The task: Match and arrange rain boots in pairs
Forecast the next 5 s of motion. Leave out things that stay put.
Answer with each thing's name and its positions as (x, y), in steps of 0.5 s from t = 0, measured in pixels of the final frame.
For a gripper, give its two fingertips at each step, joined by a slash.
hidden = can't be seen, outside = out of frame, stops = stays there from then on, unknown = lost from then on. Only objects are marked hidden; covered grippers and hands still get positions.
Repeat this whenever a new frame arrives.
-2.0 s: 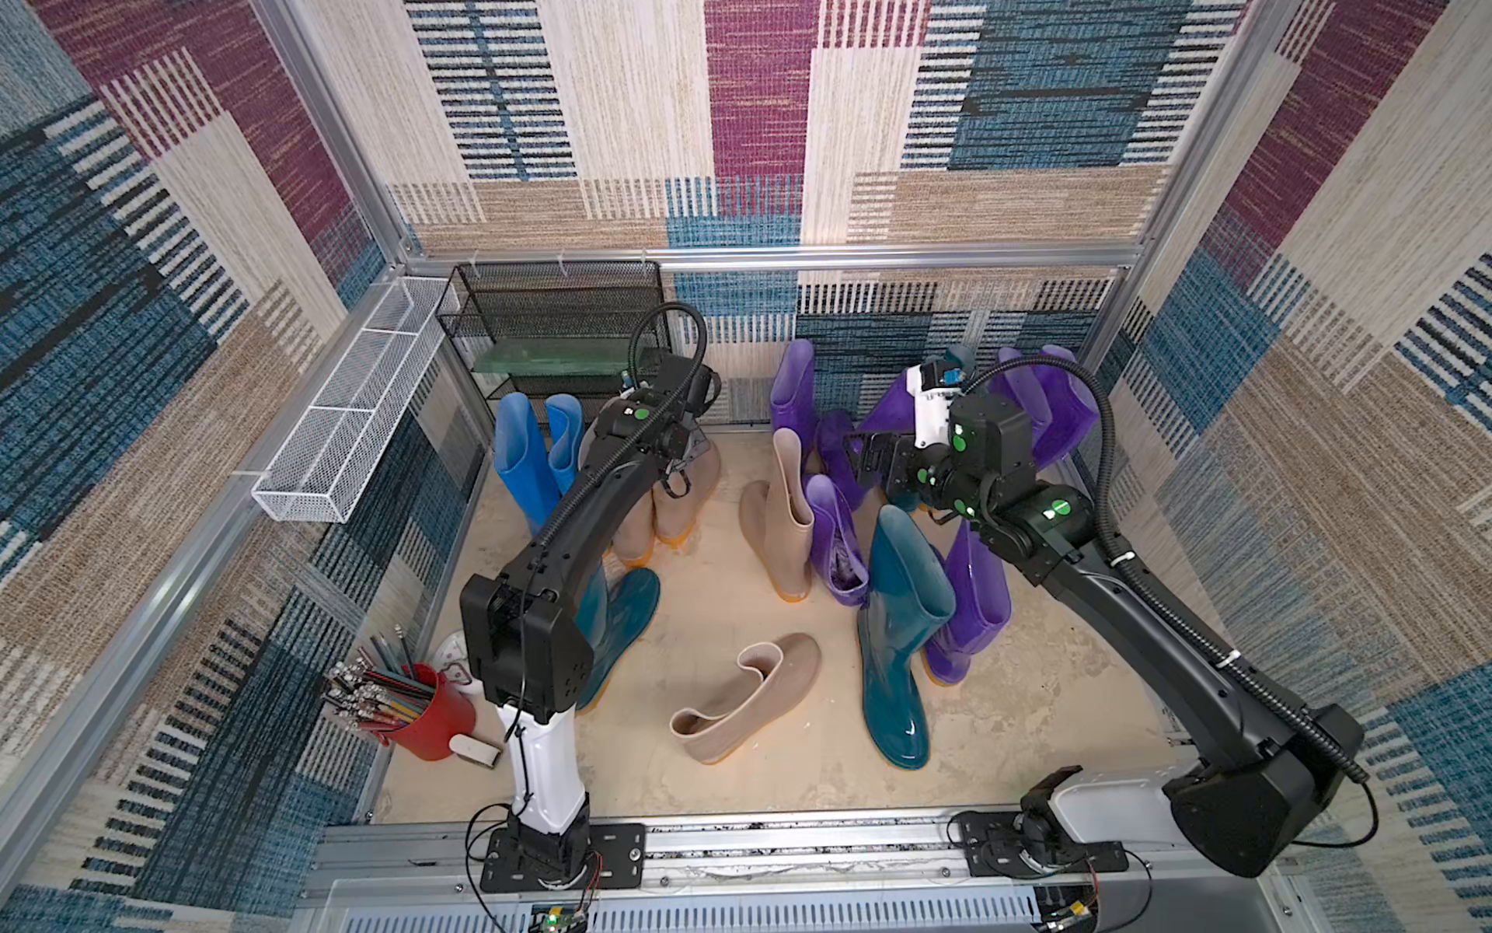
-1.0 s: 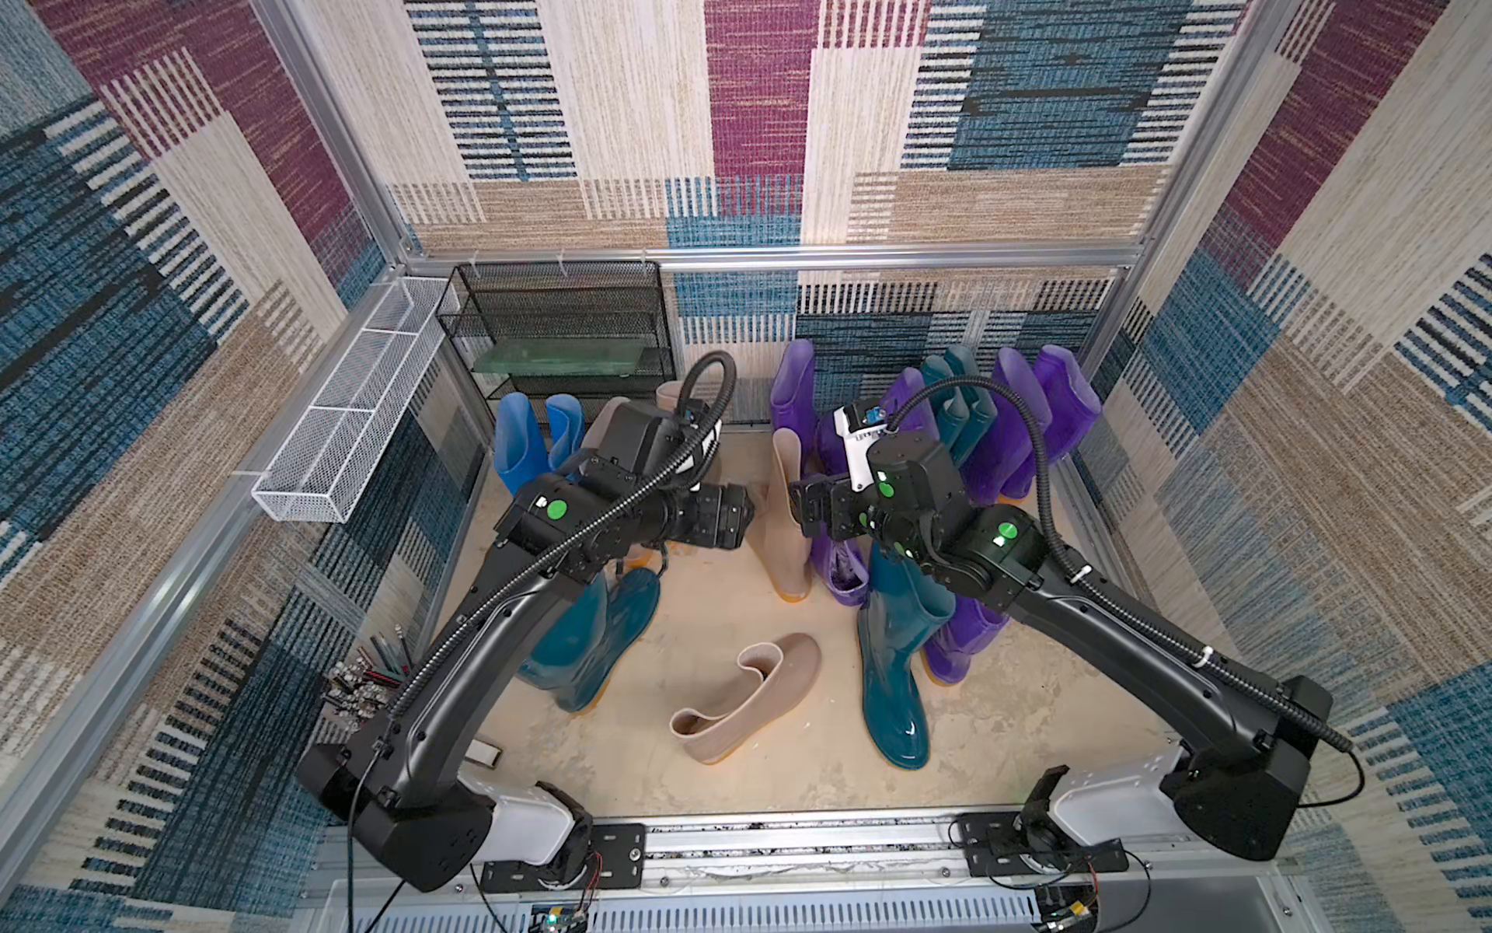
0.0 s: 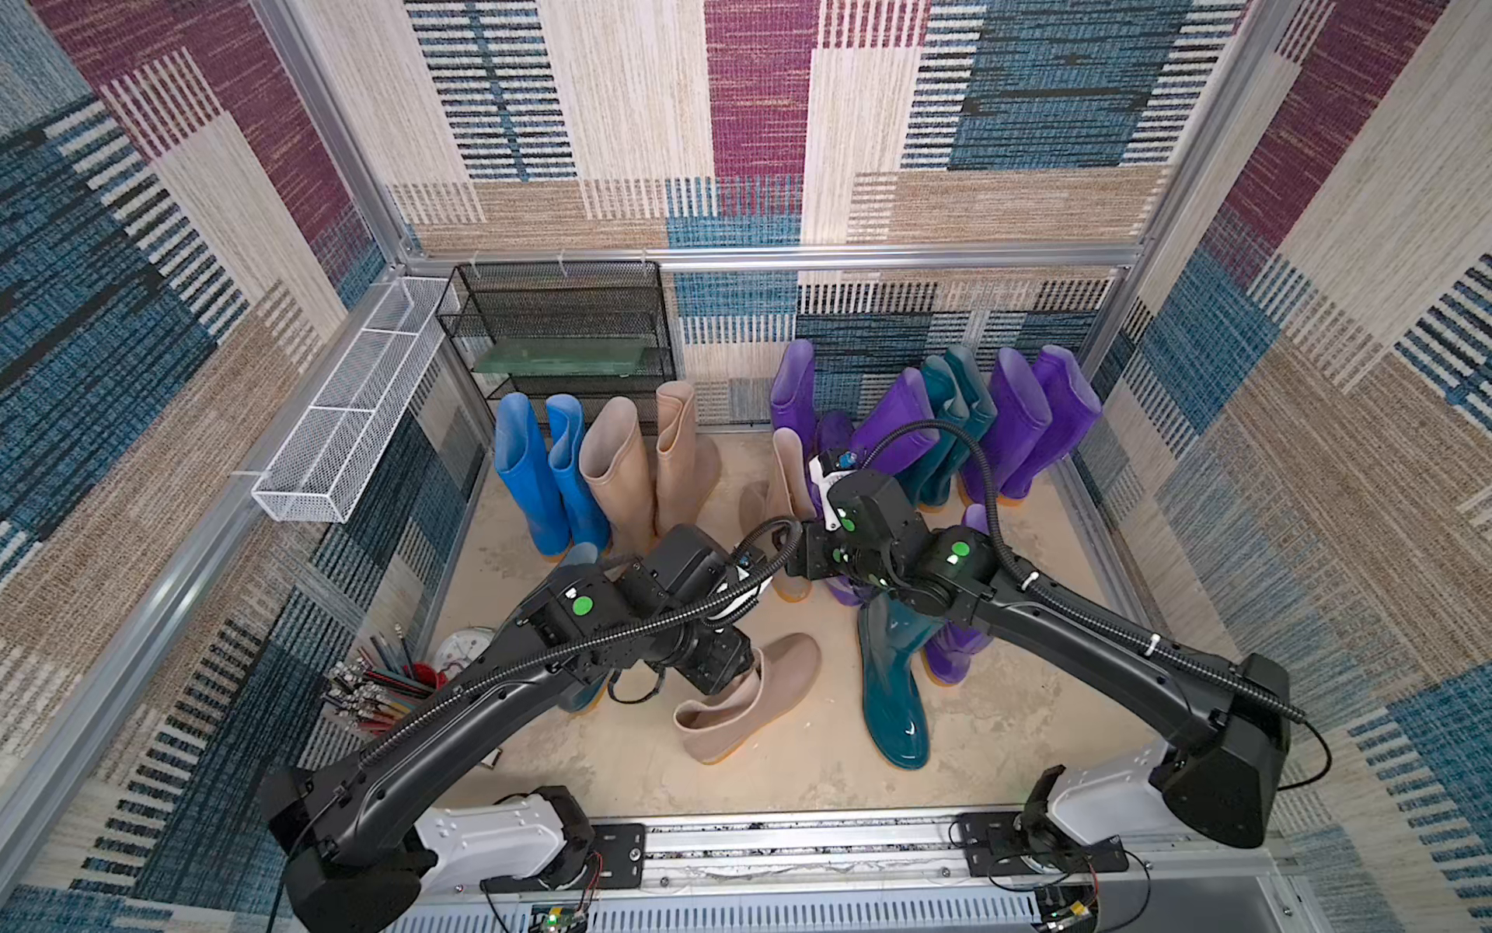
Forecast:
short beige rain boot: (751, 697) (720, 676) (739, 588) (739, 581) (690, 595) (711, 597) (718, 592) (727, 576) (737, 543) (719, 497) (722, 484)
tall beige rain boot: (779, 520) (779, 518) (781, 520) (779, 539) (767, 578) (776, 578) (779, 578) (790, 578) stops
robot's left gripper: (727, 645)/(749, 663) (711, 622)/(713, 624) (722, 550)/(725, 551) (705, 523)/(708, 523) (686, 532)/(689, 533) (690, 530)/(693, 530) (699, 525)/(701, 525) (710, 511)/(712, 511) (729, 469)/(732, 470) (700, 419)/(703, 419) (698, 411)/(710, 413)
robot's right gripper: (776, 536)/(822, 529) (792, 510)/(796, 510) (807, 508)/(811, 508) (785, 533)/(790, 532) (773, 567)/(778, 566) (788, 576)/(793, 574) (778, 567)/(793, 564) (810, 572)/(815, 571) (817, 595)/(821, 594) stops

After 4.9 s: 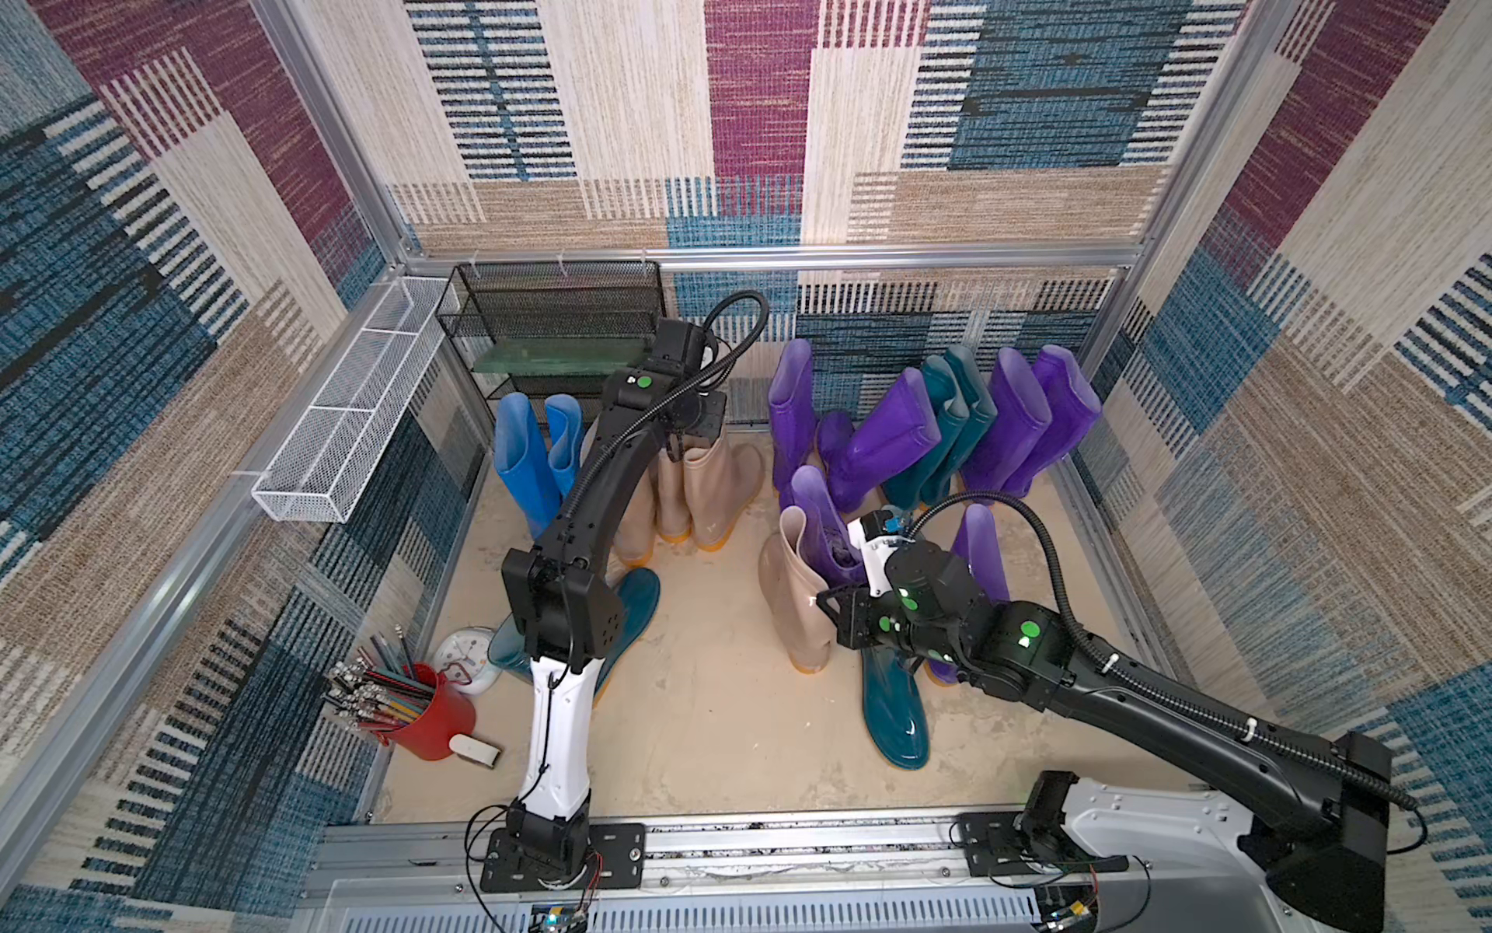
beige rain boot with paper stuffing: (620, 478) (620, 478) (620, 478) (624, 480) (627, 480) (629, 484) (661, 511) (710, 551) (731, 580) stops
robot's left gripper: (702, 414)/(705, 415) (665, 389)/(723, 396) (577, 454)/(634, 454) (584, 501)/(632, 495) (612, 480)/(629, 477) (618, 455)/(622, 454) (633, 444)/(637, 444) (694, 509)/(698, 510) (715, 556)/(719, 557) (706, 595)/(710, 595) (684, 605)/(688, 606)
robot's right gripper: (818, 600)/(823, 600) (809, 590)/(813, 589) (799, 578)/(803, 577) (797, 578)/(802, 577) (797, 575)/(802, 574) (799, 570)/(804, 569) (804, 566)/(808, 565) (809, 566)/(814, 565) (803, 586)/(807, 585) (820, 604)/(824, 603) (807, 607)/(811, 606)

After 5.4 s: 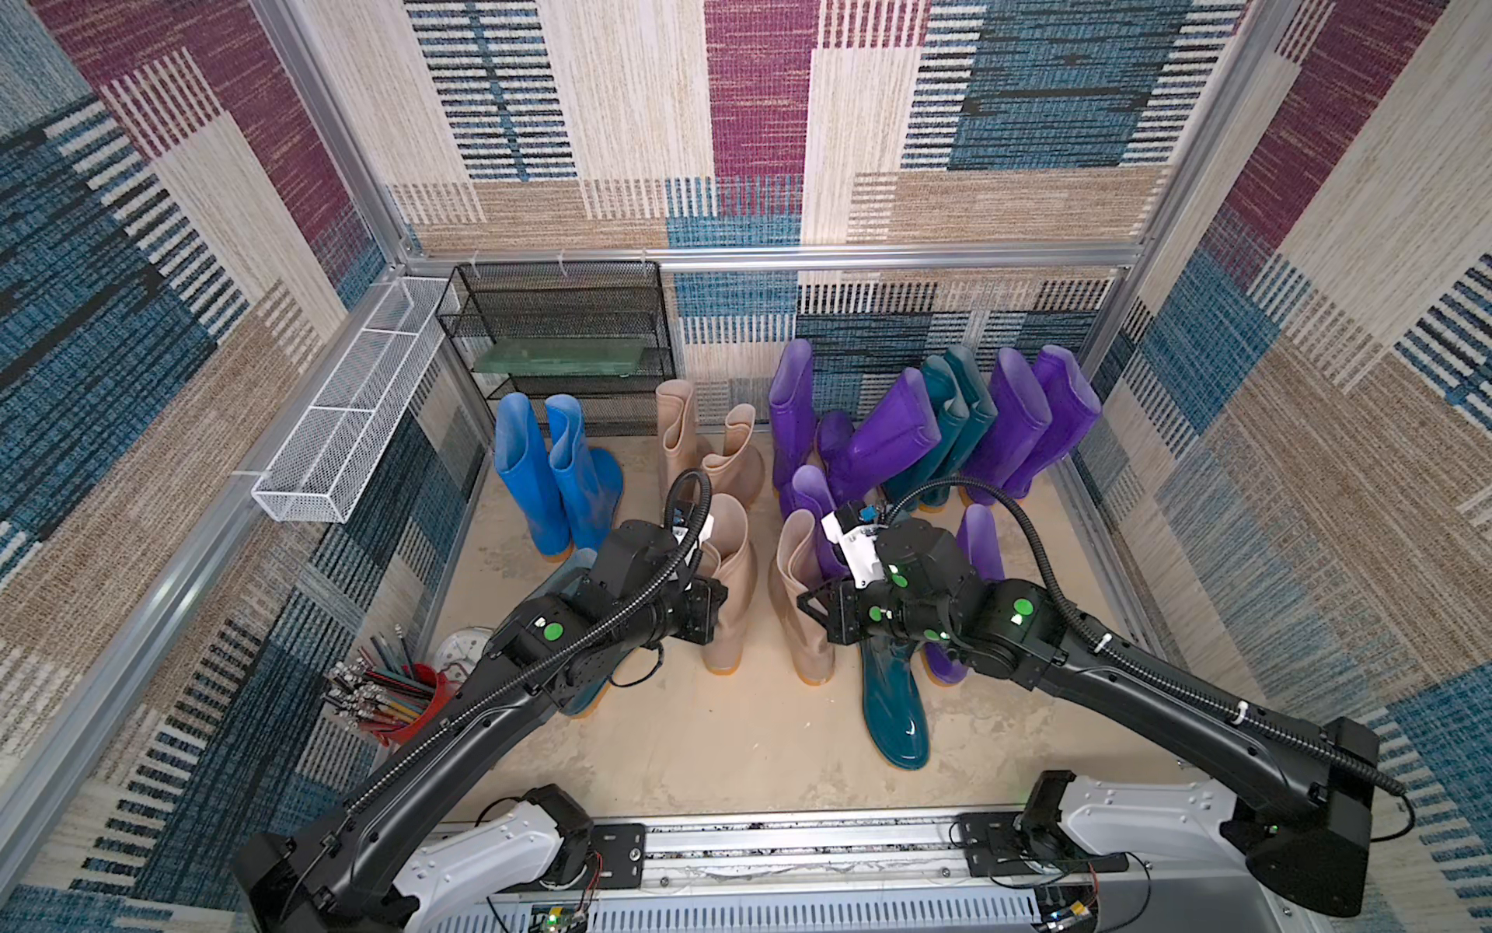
glossy teal rain boot: (900, 634) (900, 634) (900, 634) (900, 634) (900, 634) (900, 634) (900, 634) (909, 586) (908, 516) (879, 462) (847, 478)
robot's left gripper: (723, 592)/(726, 593) (751, 589)/(754, 590) (714, 577)/(765, 590) (627, 508)/(698, 519) (533, 550)/(611, 550) (625, 519)/(687, 528) (566, 546)/(634, 552) (632, 524)/(688, 534) (703, 447)/(756, 470) (751, 380)/(798, 417) (755, 344)/(801, 395)
robot's right gripper: (798, 603)/(802, 602) (798, 605)/(802, 604) (782, 596)/(812, 588) (796, 557)/(829, 546) (866, 455)/(918, 451) (883, 558)/(936, 545) (906, 568)/(908, 567) (917, 542)/(922, 540) (943, 447)/(950, 445) (922, 401)/(927, 398) (885, 431)/(889, 425)

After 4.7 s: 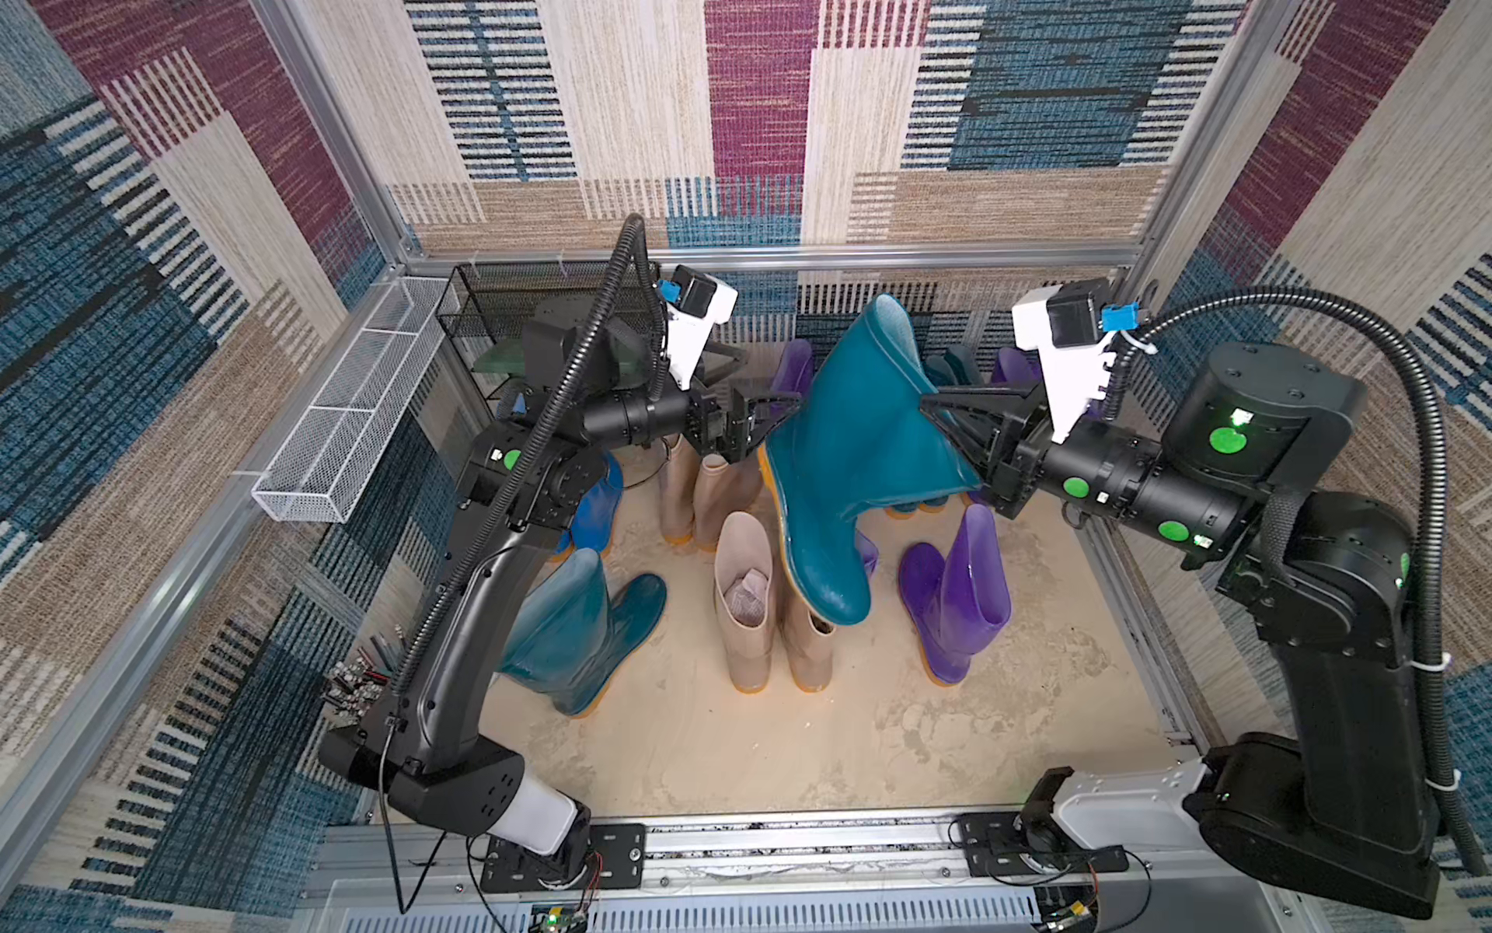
glossy teal rain boot: (858, 457) (837, 497) (812, 524) (794, 490) (747, 405) (682, 422) (662, 447) (657, 431) (660, 413) (664, 394) (645, 396)
purple rain boot: (830, 532) (830, 532) (830, 532) (830, 532) (830, 532) (830, 532) (836, 534) (852, 545) (874, 565) (895, 585) (895, 587)
robot's left gripper: (750, 358)/(798, 401) (770, 378)/(804, 434) (767, 398)/(783, 462) (775, 439)/(775, 443) (719, 346)/(722, 348) (636, 390)/(640, 391) (618, 402)/(622, 403) (611, 392)/(615, 393) (620, 391)/(624, 392) (633, 342)/(637, 342) (611, 345)/(615, 344)
robot's right gripper: (919, 400)/(924, 396) (869, 448)/(872, 442) (847, 472)/(849, 466) (851, 422)/(854, 417) (880, 417)/(935, 399) (852, 567)/(908, 542) (856, 550)/(874, 542) (907, 558)/(912, 557) (907, 592)/(947, 586) (834, 471)/(893, 453) (643, 465)/(710, 425)

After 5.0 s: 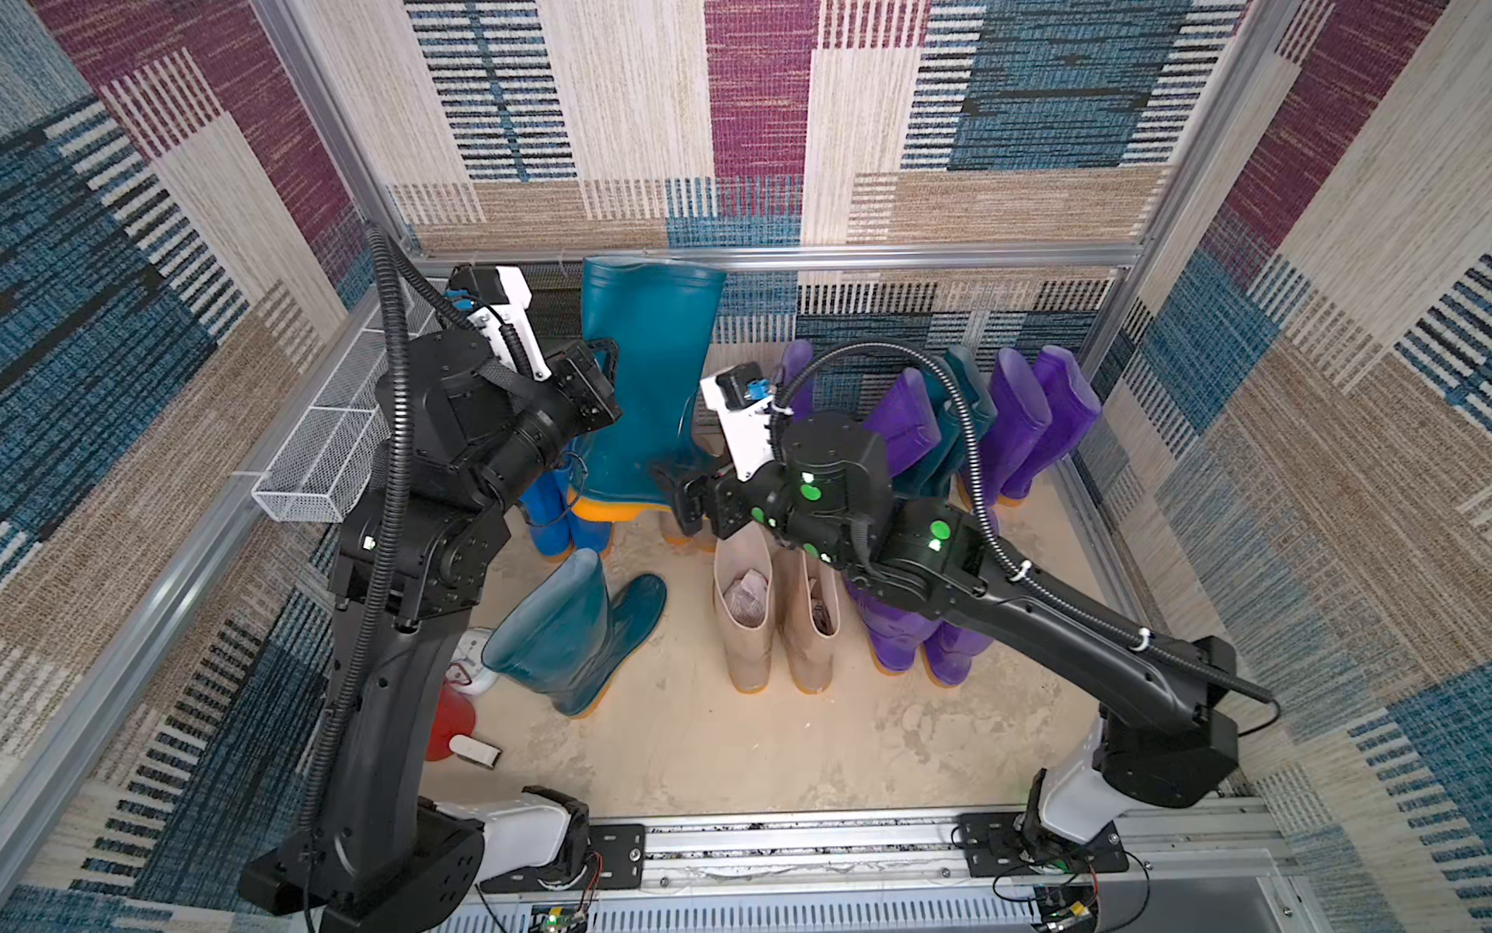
glossy teal rain boot: (646, 397) (629, 394) (644, 404) (658, 413) (672, 422) (680, 417) (638, 440) (634, 495) (627, 543) (608, 589) (607, 628)
dull teal rain boot: (576, 634) (576, 634) (576, 634) (576, 634) (576, 634) (576, 634) (579, 634) (561, 626) (547, 630) stops
robot's left gripper: (612, 344)/(615, 343) (601, 352)/(604, 350) (602, 364)/(605, 362) (542, 348)/(597, 326) (494, 481)/(582, 465) (510, 567)/(593, 562) (552, 590)/(554, 590) (538, 591)/(540, 590) (525, 594)/(541, 586) (507, 576)/(562, 547) (514, 565)/(573, 535)
robot's right gripper: (655, 464)/(723, 426) (572, 433)/(648, 399) (610, 412)/(623, 408) (605, 436)/(611, 433) (655, 444)/(661, 440) (662, 447)/(667, 443) (631, 468)/(635, 462) (624, 509)/(628, 504) (610, 556)/(613, 551) (612, 616)/(615, 610) (591, 631)/(629, 575)

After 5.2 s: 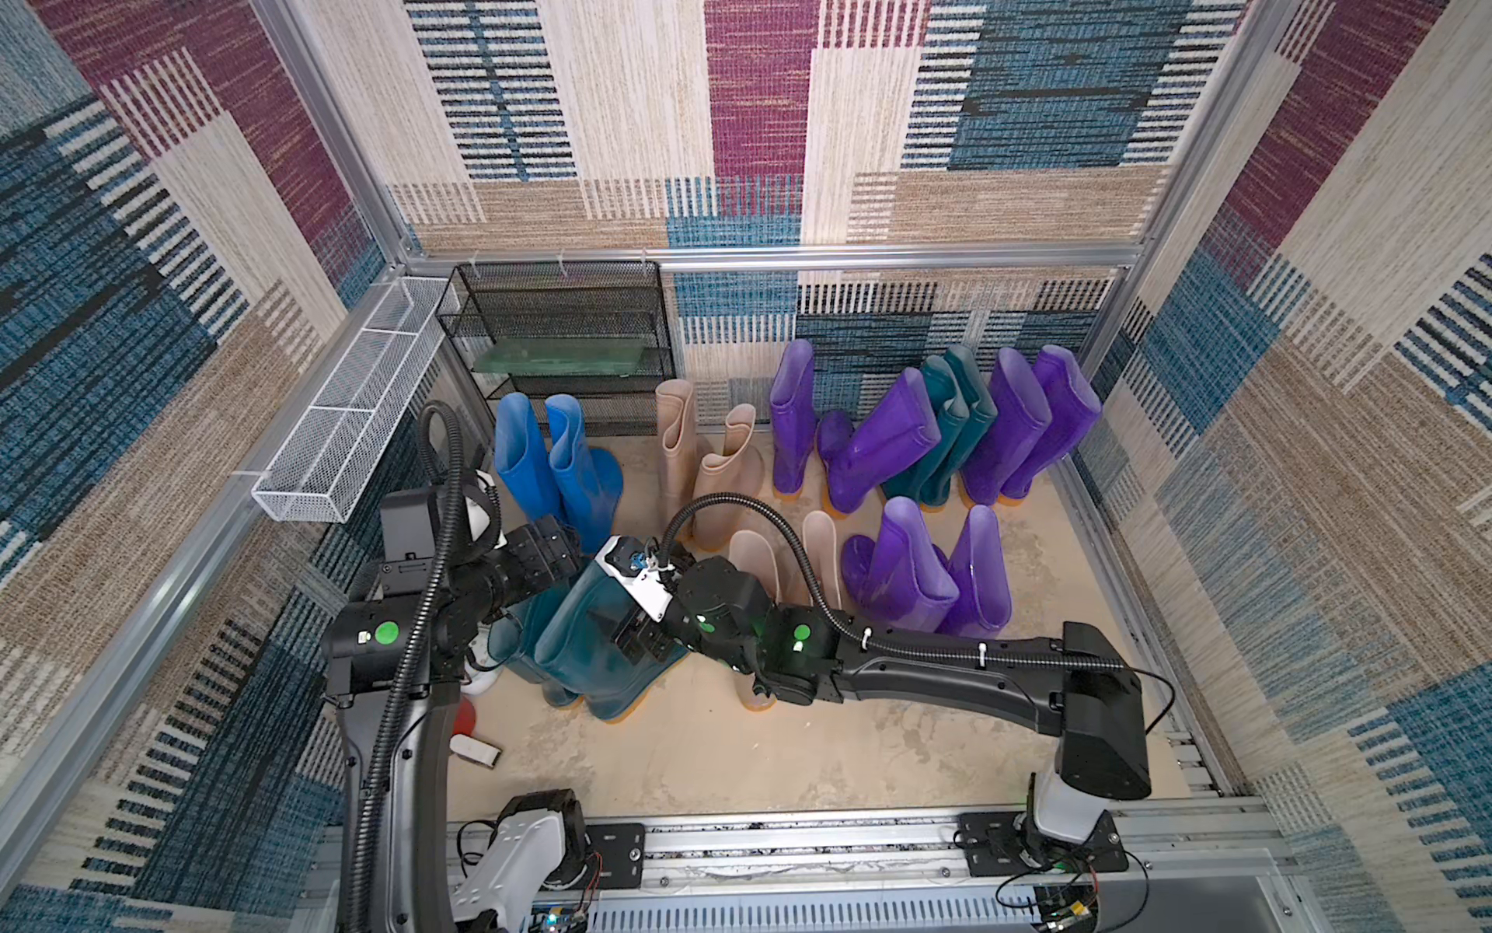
tall beige rain boot: (807, 602) (807, 602) (813, 603) (824, 604) (858, 602) stops
beige rain boot with paper stuffing: (753, 618) (751, 620) (758, 620) (773, 620) (804, 623) (796, 614) stops
glossy teal rain boot: (606, 641) (617, 645) (623, 646) (625, 646) (653, 637) (690, 615) (712, 611) stops
robot's left gripper: (518, 565)/(577, 535) (579, 550)/(630, 542) (593, 554)/(640, 561) (619, 592)/(622, 592) (655, 581)/(657, 581) (705, 553)/(708, 553) (733, 545)/(736, 545) (736, 545)/(738, 545) (729, 548)/(731, 548) (737, 552)/(748, 552) (720, 538)/(762, 535)
robot's right gripper: (590, 612)/(633, 555) (658, 525)/(730, 484) (753, 567)/(819, 540) (807, 548)/(811, 547) (839, 550)/(844, 550) (831, 544)/(836, 545) (824, 545)/(829, 547) (843, 505)/(896, 520) (982, 510)/(1050, 532) (992, 527)/(996, 528) (985, 518)/(1027, 526)

